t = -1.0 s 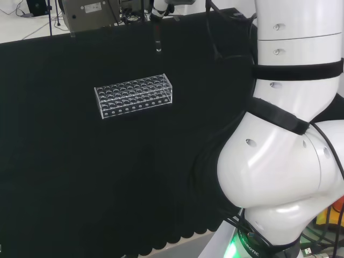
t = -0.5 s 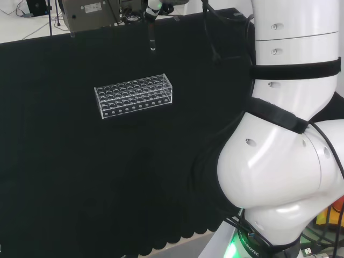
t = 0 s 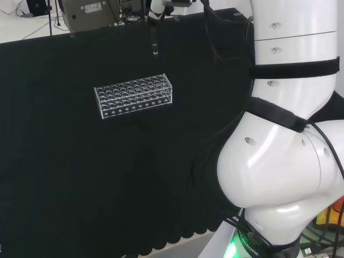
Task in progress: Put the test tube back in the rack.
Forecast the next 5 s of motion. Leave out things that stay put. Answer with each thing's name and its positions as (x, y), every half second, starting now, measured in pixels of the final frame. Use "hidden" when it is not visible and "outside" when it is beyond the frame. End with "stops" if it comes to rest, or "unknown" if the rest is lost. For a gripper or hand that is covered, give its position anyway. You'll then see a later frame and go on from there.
clear test tube: (154, 39) (154, 44) (154, 54) (153, 59) (151, 61) (151, 62) (152, 62) (153, 63) (155, 64) (153, 66) (153, 69)
robot's hand: (154, 18) (154, 24) (154, 35) (154, 40) (151, 44) (151, 45) (152, 45) (154, 44) (156, 47) (153, 49) (153, 51)

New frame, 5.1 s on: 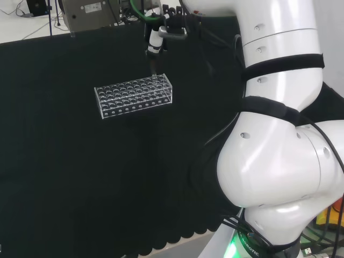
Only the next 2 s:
clear test tube: (153, 69) (154, 74) (155, 78) stops
robot's hand: (153, 52) (155, 57) (155, 64) (155, 67) (147, 64)

